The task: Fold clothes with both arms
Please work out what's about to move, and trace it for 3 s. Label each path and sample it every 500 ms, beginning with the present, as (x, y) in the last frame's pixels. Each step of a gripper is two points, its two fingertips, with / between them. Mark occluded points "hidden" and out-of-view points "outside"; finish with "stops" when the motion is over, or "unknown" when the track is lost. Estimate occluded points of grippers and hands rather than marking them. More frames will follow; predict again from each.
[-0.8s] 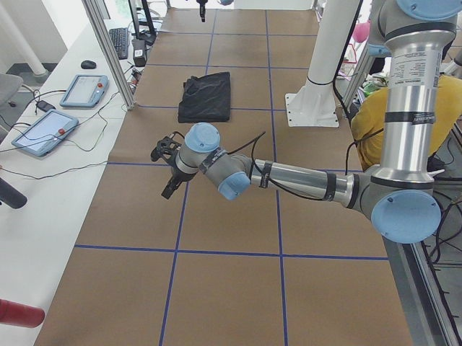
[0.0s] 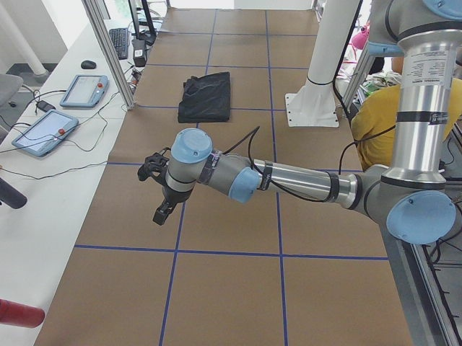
robot's left gripper: (161, 220)/(177, 199) (168, 218)/(181, 195) (179, 228)/(190, 204) (183, 231)/(194, 207) (181, 227)/(193, 203) (174, 217)/(187, 194) (169, 210)/(184, 188)

